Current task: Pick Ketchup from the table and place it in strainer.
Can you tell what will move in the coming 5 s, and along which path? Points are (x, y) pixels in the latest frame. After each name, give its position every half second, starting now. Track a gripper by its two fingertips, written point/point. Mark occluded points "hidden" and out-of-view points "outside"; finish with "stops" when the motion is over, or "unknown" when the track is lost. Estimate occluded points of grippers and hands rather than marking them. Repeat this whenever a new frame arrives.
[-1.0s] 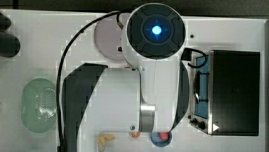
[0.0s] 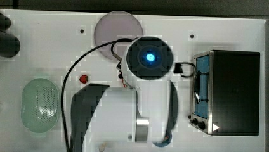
red ketchup bottle: (131, 84) hidden hidden (131, 84) (131, 84) hidden hidden (69, 83) (44, 97) hidden hidden
gripper: (149, 89)/(127, 73) (141, 90)/(121, 87) (140, 86)/(122, 88) (140, 87)/(123, 89) (136, 91)/(124, 92) (138, 82)/(125, 83) (119, 75)/(103, 75) (73, 89)/(56, 90) (39, 104)/(23, 103) (48, 106)/(28, 103) (68, 105)/(49, 99)

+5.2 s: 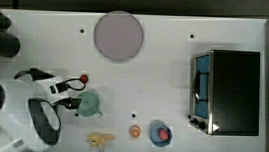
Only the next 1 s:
gripper: (75, 101)/(54, 92) (118, 86)/(95, 63) (185, 99)/(173, 71)

